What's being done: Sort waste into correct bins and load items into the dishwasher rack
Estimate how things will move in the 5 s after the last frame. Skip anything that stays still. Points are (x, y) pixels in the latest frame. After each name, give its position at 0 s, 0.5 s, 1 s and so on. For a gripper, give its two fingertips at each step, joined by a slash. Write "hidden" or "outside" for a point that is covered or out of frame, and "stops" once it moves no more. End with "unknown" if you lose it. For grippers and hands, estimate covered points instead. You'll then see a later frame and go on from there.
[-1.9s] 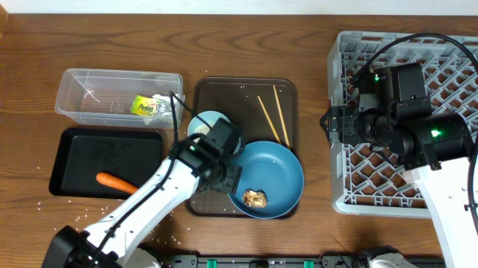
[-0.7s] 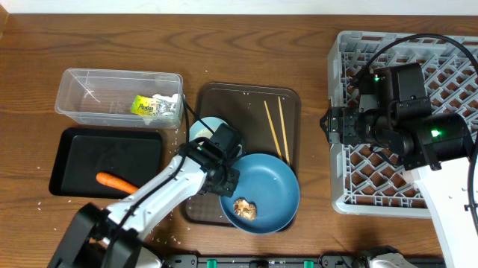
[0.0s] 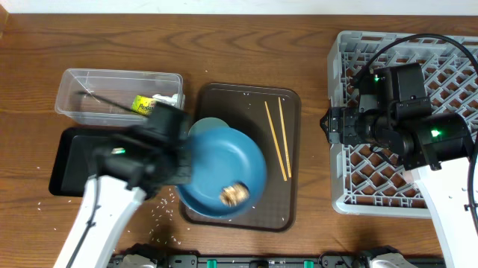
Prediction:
blue plate: (221, 173) (123, 160) (77, 164) (75, 143) (77, 136) (83, 132) (105, 148) (169, 129) (211, 130) (245, 137) (262, 135)
brown food scrap: (234, 194) (142, 168) (97, 172) hidden hidden (130, 150) hidden hidden hidden (125, 150) (125, 150)
robot's left gripper: (174, 169)/(176, 169) (76, 177)/(77, 177) (45, 172)/(46, 172) (48, 152)/(49, 151) (52, 142)/(53, 142) (60, 133)/(60, 133) (70, 143)/(71, 143) (126, 135)/(127, 134) (171, 129)/(171, 129) (204, 126)/(205, 126) (202, 118)/(214, 120)
robot's right gripper: (323, 122)/(358, 121) (323, 122)/(358, 121) (322, 121)/(358, 120) (322, 121)/(358, 120) (323, 122)/(358, 121) (322, 122)/(358, 121) (322, 122)/(358, 120) (310, 111)/(341, 108) (265, 124)/(284, 111) (270, 122)/(281, 117) (293, 118)/(293, 118)

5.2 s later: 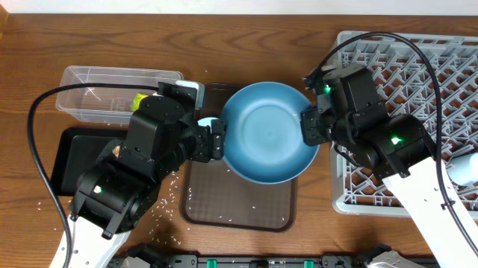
blue plate: (270, 132) (366, 88) hidden hidden hidden (461, 84) stops
robot's left gripper: (189, 115)/(227, 122) (186, 116)/(229, 124) (184, 123)/(227, 131) (183, 126)/(225, 134) (183, 128)/(225, 136) (183, 128)/(225, 136) (182, 131)/(224, 139) (180, 135)/(222, 143) (159, 140)/(204, 146) (169, 149)/(210, 152) (188, 138)/(219, 140)
robot's right gripper: (308, 116)/(308, 116) (437, 88)/(437, 88) outside outside outside (473, 54)/outside (413, 44)/(446, 23) (325, 74)/(352, 48) (270, 113)/(299, 105) (267, 122)/(296, 119) (288, 111)/(316, 112)

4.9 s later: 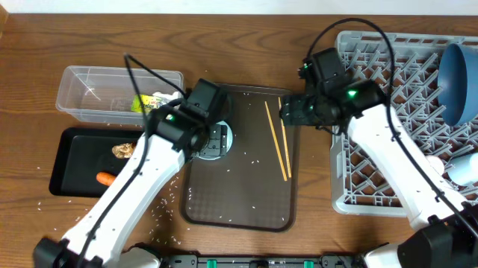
small light blue bowl: (210, 138) (210, 138) (211, 139) (212, 139) (217, 141) (220, 141) (222, 142) (227, 142) (229, 143) (230, 143) (228, 147)
white rice: (211, 141) (211, 141) (211, 141) (212, 141) (217, 143) (220, 144) (222, 144) (227, 144) (229, 145) (230, 145) (228, 149)
robot's left gripper: (186, 140)/(218, 142) (212, 130)/(236, 138) (227, 140)/(244, 147) (233, 150)/(234, 150) (237, 142)/(238, 142) (207, 149)/(213, 150) (192, 141)/(202, 141) (213, 151)/(216, 151) (213, 143)/(215, 143) (214, 143)/(215, 143) (212, 148)/(213, 148)
robot's right gripper: (285, 113)/(313, 114) (319, 92)/(348, 96) (343, 91)/(375, 98) (342, 94)/(374, 101) (343, 94)/(374, 101) (342, 96)/(374, 103) (342, 97)/(374, 104) stops

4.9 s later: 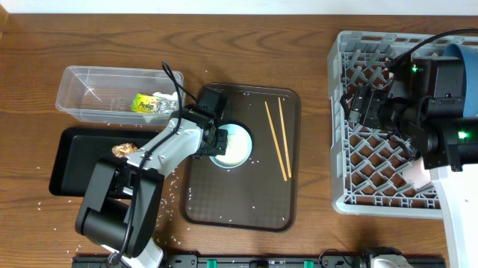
small light blue bowl: (230, 146) (217, 152) (143, 153) (101, 155) (91, 150) (87, 147) (90, 144) (89, 145) (91, 146) (94, 145) (99, 148)
white rice: (230, 147) (217, 153) (141, 156) (107, 165) (123, 165) (130, 166) stops
robot's left gripper: (212, 147)/(213, 147) (195, 150)/(196, 150) (113, 157)/(114, 157) (76, 162)/(77, 162) (68, 152)/(69, 153) (69, 148)/(69, 148) (71, 141)/(71, 142) (70, 142)/(71, 143) (72, 140)/(73, 140) (77, 139)/(78, 139) (79, 147)/(80, 147)

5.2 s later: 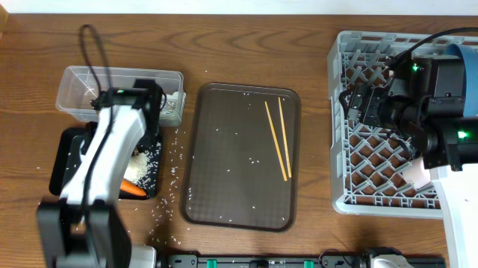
small light blue bowl: (103, 151) (191, 135) (235, 140) (268, 130) (301, 121) hidden hidden hidden (367, 106) hidden hidden
robot's left gripper: (86, 152)/(87, 152) (166, 132)/(167, 132) (211, 131)/(212, 131) (219, 126)/(222, 127) (206, 117)/(248, 128) (191, 117)/(236, 131) (190, 123)/(233, 136) (194, 129)/(236, 141) stops
robot's right gripper: (342, 97)/(377, 104) (305, 109)/(337, 108) (257, 134)/(279, 124) (260, 129)/(261, 129) (308, 118)/(308, 118) (406, 112)/(406, 112) (412, 105)/(412, 105) (397, 111)/(397, 111) (393, 113)/(393, 113) (387, 113)/(387, 113) (388, 115)/(388, 115)

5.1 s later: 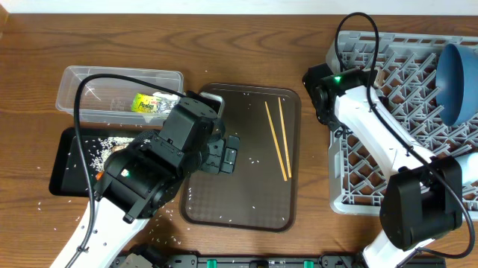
small light blue bowl: hidden hidden (385, 108) (377, 112) (372, 116) (374, 115) (379, 112) (383, 109) (379, 103) hidden hidden
robot's right gripper: (388, 117)/(388, 117) (404, 110)/(404, 110) (414, 112)/(414, 112) (406, 118)/(406, 118) (400, 119)/(400, 119) (416, 109)/(416, 109) (422, 111)/(422, 111) (410, 113)/(410, 113) (405, 113)/(405, 113) (376, 122)/(392, 122) (366, 133)/(389, 131)

